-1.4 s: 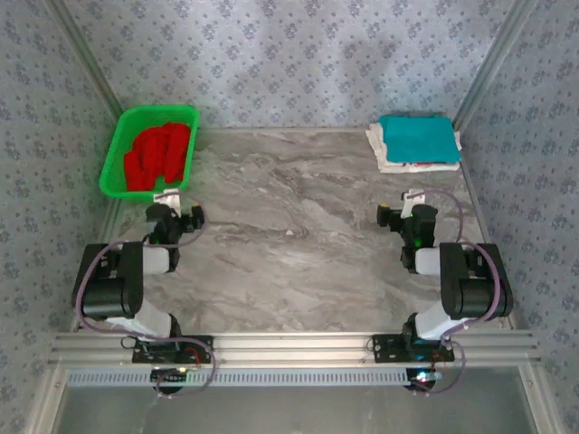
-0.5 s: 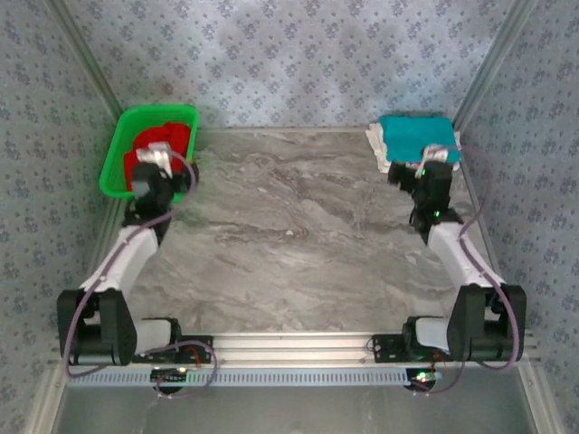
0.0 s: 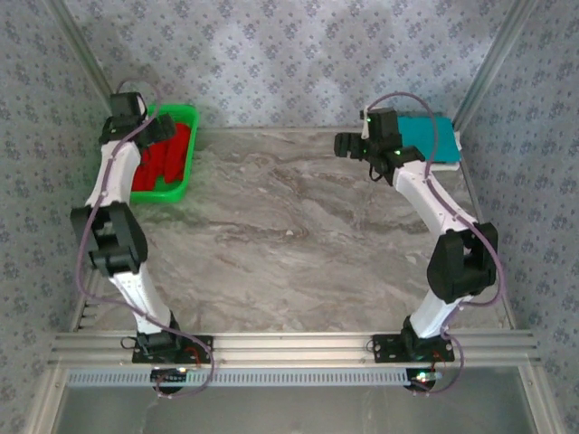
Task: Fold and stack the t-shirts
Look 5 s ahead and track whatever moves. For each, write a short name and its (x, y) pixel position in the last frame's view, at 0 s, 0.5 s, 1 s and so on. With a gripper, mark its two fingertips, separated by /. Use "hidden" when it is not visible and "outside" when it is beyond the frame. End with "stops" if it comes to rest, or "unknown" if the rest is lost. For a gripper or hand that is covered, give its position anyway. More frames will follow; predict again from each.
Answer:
red t-shirt: (157, 156) (158, 156) (159, 155) (160, 152) (158, 102) (239, 101) (300, 239) (302, 250) (302, 250) (302, 250) (317, 243)
robot's left gripper: (126, 133)/(156, 127) (140, 140)/(165, 135) (147, 154)/(158, 150) (146, 131)/(146, 131) (120, 19)/(120, 19) outside (241, 94)/(270, 100) (279, 198)/(300, 214) (252, 243)/(275, 255) (232, 247)/(256, 251) (221, 239)/(245, 240)
robot's right gripper: (341, 143)/(371, 143) (339, 161)/(369, 158) (343, 157)/(374, 152) (342, 153)/(375, 149) (342, 148)/(375, 143) (351, 145)/(384, 142) (383, 152)/(415, 158) (354, 224)/(375, 229) (314, 210)/(335, 207) (298, 221)/(310, 217) (317, 215)/(317, 215)

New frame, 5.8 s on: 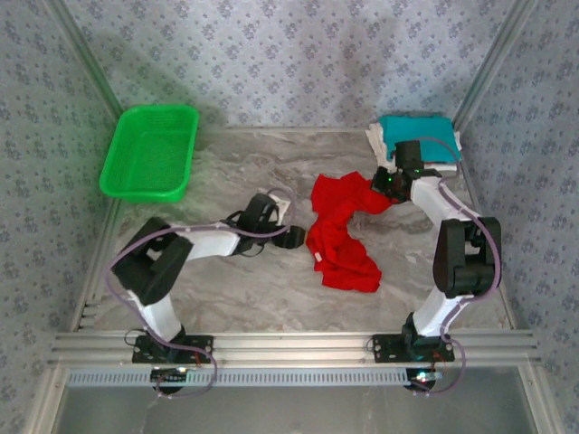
red t-shirt: (345, 231) (347, 231) (331, 221) (305, 210) (303, 216) (303, 216) (300, 214) (293, 212) (286, 211) (282, 210) (278, 208)
robot's left gripper: (278, 222)/(298, 230) (307, 230)/(309, 231) (263, 206)/(263, 207) (217, 195)/(232, 199) (222, 228)/(242, 231) (246, 244)/(260, 247) (235, 223)/(235, 223) (217, 221)/(218, 221) (204, 213)/(204, 212) stops
robot's right gripper: (375, 187)/(376, 187) (384, 192)/(384, 192) (385, 185)/(386, 185) (374, 153)/(384, 156) (385, 204)/(399, 212) (356, 195)/(368, 202) (368, 199)/(380, 207) (353, 208)/(358, 211) (364, 174)/(365, 174) (353, 207)/(362, 213) (336, 201)/(337, 201)

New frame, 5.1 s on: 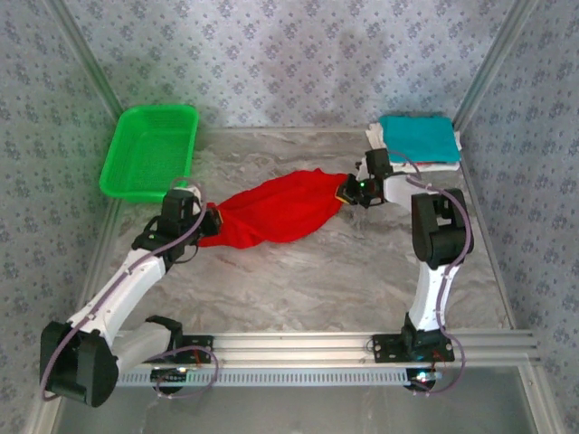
red t-shirt: (278, 208) (281, 205) (284, 201) (288, 198) (288, 198) (290, 193) (303, 170) (345, 189) (378, 230) (392, 255) (392, 255)
robot's left gripper: (206, 213)/(206, 213) (204, 211)/(204, 211) (209, 202)/(210, 202) (211, 202)/(211, 202) (211, 202)/(211, 202) (205, 201)/(206, 201) (181, 168)/(182, 168) (188, 160)/(189, 160) (209, 172)/(228, 178) (283, 236)/(300, 249) (319, 231)/(332, 244)
robot's right gripper: (337, 197)/(337, 197) (353, 182)/(354, 182) (341, 141)/(347, 144) (344, 174)/(357, 180) (328, 176)/(334, 178) (347, 158)/(348, 158) (397, 115)/(398, 115) (454, 107)/(455, 107) (424, 129)/(425, 129) (424, 148)/(424, 149) (424, 153)/(425, 153)

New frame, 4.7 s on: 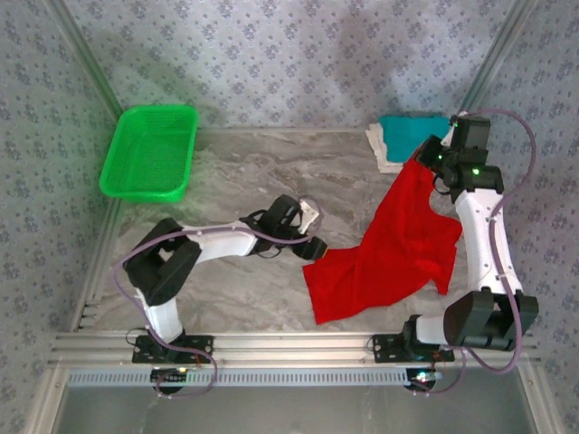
red t-shirt: (392, 255) (392, 255) (379, 242) (359, 219) (338, 197) (322, 205) (315, 207) (313, 192) (311, 199) stops
robot's left gripper: (306, 230)/(321, 242) (320, 237)/(331, 247) (327, 249)/(327, 249) (297, 205)/(297, 205) (211, 166)/(211, 166) (157, 159)/(157, 159) (183, 144)/(183, 144) (180, 159)/(203, 162) (189, 204)/(212, 203) (201, 243)/(221, 240) (215, 239)/(222, 238)
robot's right gripper: (423, 150)/(424, 150) (424, 151)/(425, 152) (425, 150)/(426, 151) (427, 149)/(428, 149) (441, 136)/(442, 137) (482, 144)/(483, 144) (452, 123)/(453, 124) (424, 130)/(435, 136) (410, 148)/(425, 157) (376, 194)/(390, 201) (365, 218)/(378, 226)

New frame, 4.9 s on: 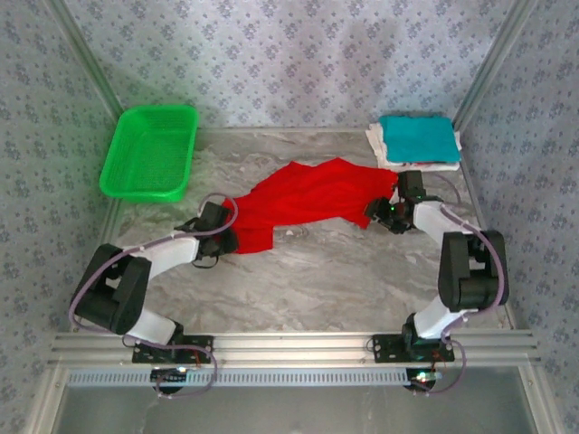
red t-shirt: (311, 199) (310, 199) (309, 199) (309, 199) (309, 199) (313, 203) (319, 208) (278, 219) (277, 210) (290, 210) (297, 210)
robot's left gripper: (214, 240)/(224, 238) (216, 233)/(216, 233) (213, 230)/(213, 230) (212, 230)/(212, 230) (211, 229)/(211, 229) (198, 207)/(198, 207) (164, 170)/(164, 170) (83, 154)/(83, 154) (155, 55)/(155, 55) (217, 115)/(217, 115) (200, 96)/(225, 95)
robot's right gripper: (367, 216)/(380, 224) (363, 220)/(375, 228) (360, 218)/(370, 226) (353, 218)/(361, 223) (361, 220)/(364, 222) (378, 193)/(379, 193) (414, 165)/(414, 165) (443, 164)/(444, 164) (415, 118)/(416, 118) (378, 148)/(378, 148) (367, 109)/(379, 119)

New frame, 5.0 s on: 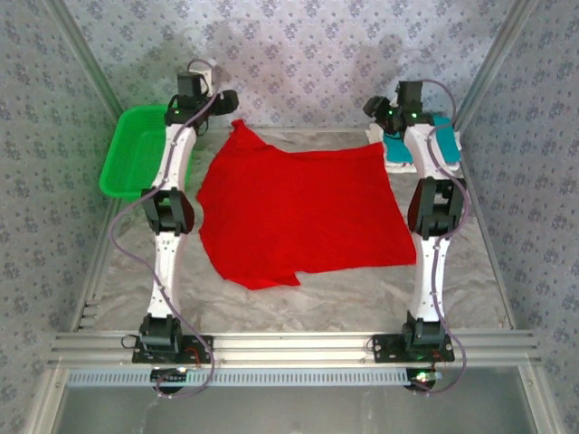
red t-shirt: (297, 210) (297, 210) (297, 210) (295, 212) (286, 221) (283, 224) (278, 228) stops
robot's left gripper: (200, 96)/(225, 94) (206, 136)/(226, 137) (227, 216)/(234, 215) (210, 242)/(218, 239) (188, 247)/(195, 243) (219, 228)/(228, 226) (209, 250)/(216, 248) (197, 253)/(203, 250) stops
robot's right gripper: (367, 108)/(379, 118) (364, 132)/(372, 137) (360, 207)/(360, 208) (348, 232)/(348, 232) (346, 228)/(346, 228) (367, 185)/(367, 185) (369, 181)/(369, 181) (365, 164)/(365, 164) (358, 189)/(358, 189) (359, 178)/(360, 178) (369, 149)/(369, 150)

